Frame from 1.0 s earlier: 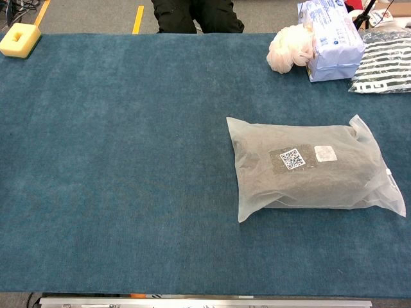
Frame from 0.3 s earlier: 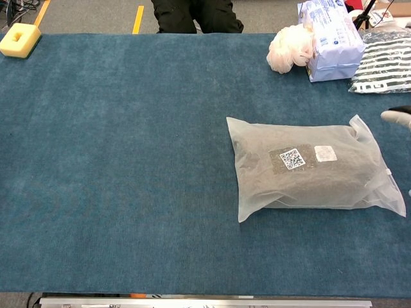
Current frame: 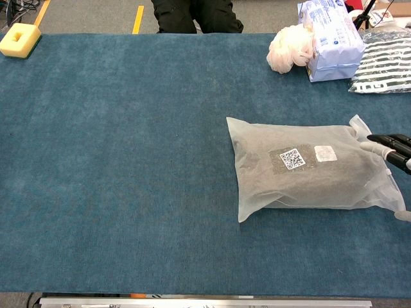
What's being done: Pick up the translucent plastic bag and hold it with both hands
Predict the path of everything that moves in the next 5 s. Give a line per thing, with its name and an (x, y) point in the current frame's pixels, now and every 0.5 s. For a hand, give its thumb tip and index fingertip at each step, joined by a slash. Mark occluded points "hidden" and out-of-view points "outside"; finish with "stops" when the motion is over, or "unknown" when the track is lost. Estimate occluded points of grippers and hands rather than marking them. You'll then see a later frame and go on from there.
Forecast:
translucent plastic bag: (313, 167) (313, 167) (310, 167) (283, 158) (289, 144) (284, 113) (253, 81) (208, 58) (162, 56) (125, 57) (112, 61)
left robot hand: outside outside outside outside outside outside outside (21, 106)/(27, 31) (51, 99)/(58, 24) (67, 98)/(76, 21) (75, 96)/(85, 25)
right robot hand: (395, 215)/(360, 146) (374, 207)/(342, 142) (365, 196)/(335, 135) (344, 163)/(320, 133) (351, 135)/(334, 115) (351, 98)/(335, 74) (327, 66)/(312, 38) (284, 47)/(270, 21) (243, 49)/(229, 22) (211, 52)/(195, 26) (193, 56)/(179, 29)

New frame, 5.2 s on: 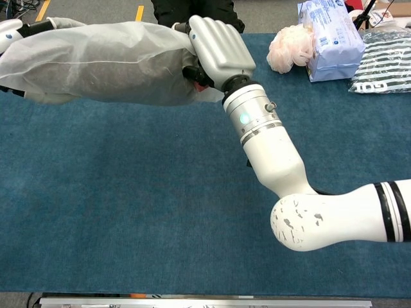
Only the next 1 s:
translucent plastic bag: (107, 63) (106, 63) (91, 65)
left robot hand: (78, 96)/(89, 27) (73, 80)/(72, 27) (42, 65)/(42, 16)
right robot hand: (186, 57)/(172, 30) (188, 60)/(174, 33) (198, 51)/(179, 1)

